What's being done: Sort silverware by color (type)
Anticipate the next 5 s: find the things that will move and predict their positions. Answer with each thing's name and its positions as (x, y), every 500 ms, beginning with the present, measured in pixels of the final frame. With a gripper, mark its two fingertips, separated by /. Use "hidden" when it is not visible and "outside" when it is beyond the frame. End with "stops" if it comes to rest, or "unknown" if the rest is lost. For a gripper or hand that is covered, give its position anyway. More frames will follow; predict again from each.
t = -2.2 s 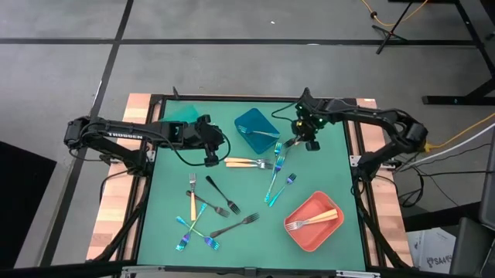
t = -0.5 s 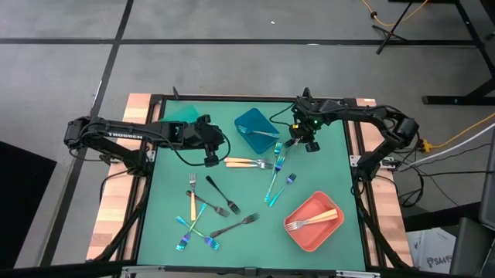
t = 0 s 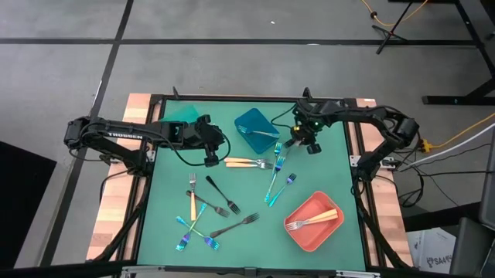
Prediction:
wooden-handled fork: (302, 137) (302, 137) (302, 139) (304, 141) (307, 142) (308, 148) (309, 169) (313, 196) (312, 204) (311, 213) (311, 215)
robot's right gripper: (300, 145)/(299, 141) (301, 145)/(300, 142) (300, 144)/(300, 143) (304, 142)/(304, 142) (311, 140)/(311, 140) (309, 145)/(309, 145) (310, 165)/(310, 164) (320, 195)/(319, 195) (318, 216)/(318, 216) (320, 216)/(320, 216) (316, 217)/(316, 216)

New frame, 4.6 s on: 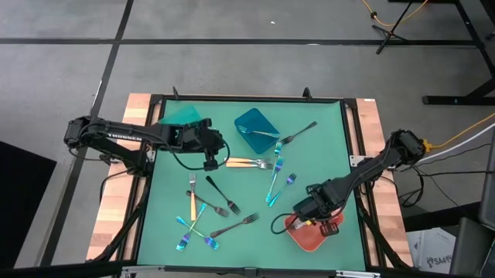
robot's left gripper: (225, 144)/(225, 146) (225, 145)/(225, 147) (225, 145)/(225, 147) (225, 145)/(225, 147) (226, 145)/(227, 147) (226, 145)/(227, 147) (226, 143)/(229, 150) (231, 165)/(232, 172) (228, 186)/(226, 192) (226, 191)/(223, 197) (225, 191)/(223, 197)
robot's right gripper: (319, 217)/(318, 216) (316, 217)/(316, 216) (316, 219)/(315, 215) (315, 217)/(313, 212) (318, 220)/(316, 215) (317, 216)/(315, 211) (313, 208)/(311, 203) stops

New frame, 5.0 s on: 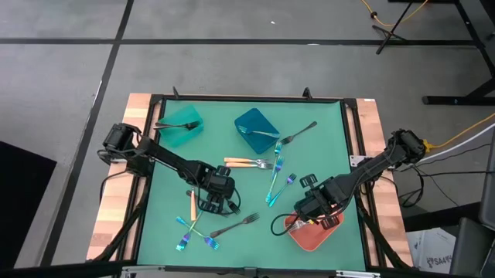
black fork: (223, 195) (223, 195) (224, 193) (229, 186) (231, 164) (219, 138) (195, 123) (182, 120) (177, 123) stops
robot's left gripper: (225, 191)/(223, 197) (225, 193)/(224, 195) (224, 194)/(224, 194) (232, 190)/(232, 190) (228, 159)/(228, 159) (209, 134)/(209, 134) (194, 118)/(194, 118) (180, 115)/(180, 115) (173, 124)/(173, 124) (179, 123)/(179, 124) (180, 122)/(180, 124)
robot's right gripper: (314, 206)/(311, 201) (314, 206)/(311, 201) (316, 197)/(314, 192) (317, 182)/(316, 177) (308, 184)/(307, 179) stops

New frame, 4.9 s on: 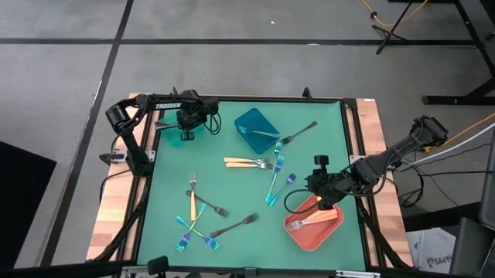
robot's left gripper: (180, 122)/(180, 124) (180, 122)/(180, 125) (179, 122)/(180, 125) (177, 123)/(177, 126) (179, 121)/(180, 124) (190, 119)/(191, 122) (199, 126)/(201, 129) (202, 129)/(203, 132) stops
robot's right gripper: (306, 185)/(305, 180) (306, 185)/(305, 180) (306, 185)/(305, 180) (301, 187)/(300, 181) (295, 174)/(297, 170) (292, 173)/(295, 170) (289, 180)/(293, 178) (288, 184)/(293, 183) (285, 185)/(289, 184) (283, 182)/(287, 182) (283, 178)/(287, 178)

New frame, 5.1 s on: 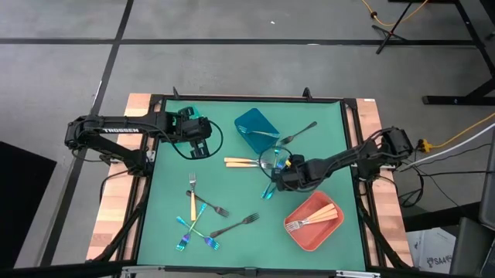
small iridescent blue fork: (279, 182) (280, 177) (280, 176) (283, 177) (289, 178) (301, 181) (305, 175) (302, 163) (286, 139) (271, 127) (260, 124)
robot's left gripper: (203, 131)/(204, 134) (203, 131)/(204, 134) (203, 131)/(204, 134) (203, 131)/(204, 134) (204, 130)/(205, 133) (205, 131)/(206, 134) (209, 139)/(211, 142) (217, 147)/(218, 150) (220, 151)/(221, 154) (226, 156)/(227, 159) (228, 159)/(229, 162)
robot's right gripper: (283, 176)/(287, 176) (283, 169)/(287, 169) (283, 171)/(287, 171) (286, 172)/(286, 172) (289, 173)/(289, 173) (299, 174)/(299, 174) (300, 168)/(300, 168) (295, 160)/(295, 160) (280, 139)/(280, 139) (265, 116)/(265, 116) (255, 122)/(255, 122)

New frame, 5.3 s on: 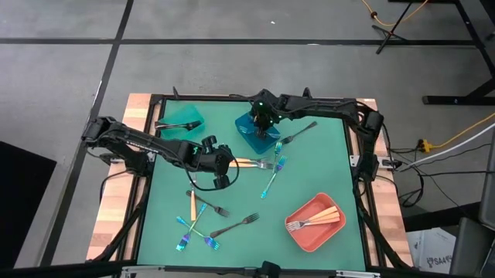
robot's left gripper: (228, 159)/(229, 162) (229, 159)/(230, 162) (229, 159)/(230, 162) (229, 159)/(230, 162) (229, 159)/(230, 162) (229, 159)/(230, 162) (229, 159)/(230, 162) (230, 158)/(231, 161) (216, 171)/(220, 176) (201, 192)/(206, 197) (191, 203)/(198, 206)
robot's right gripper: (255, 125)/(255, 125) (255, 126)/(255, 126) (255, 126)/(256, 125) (255, 127)/(256, 124) (255, 127)/(256, 124) (258, 122)/(259, 118) (273, 115)/(274, 110) (285, 129)/(287, 123) (285, 146)/(286, 141) (286, 150)/(286, 145) (286, 150)/(286, 145)

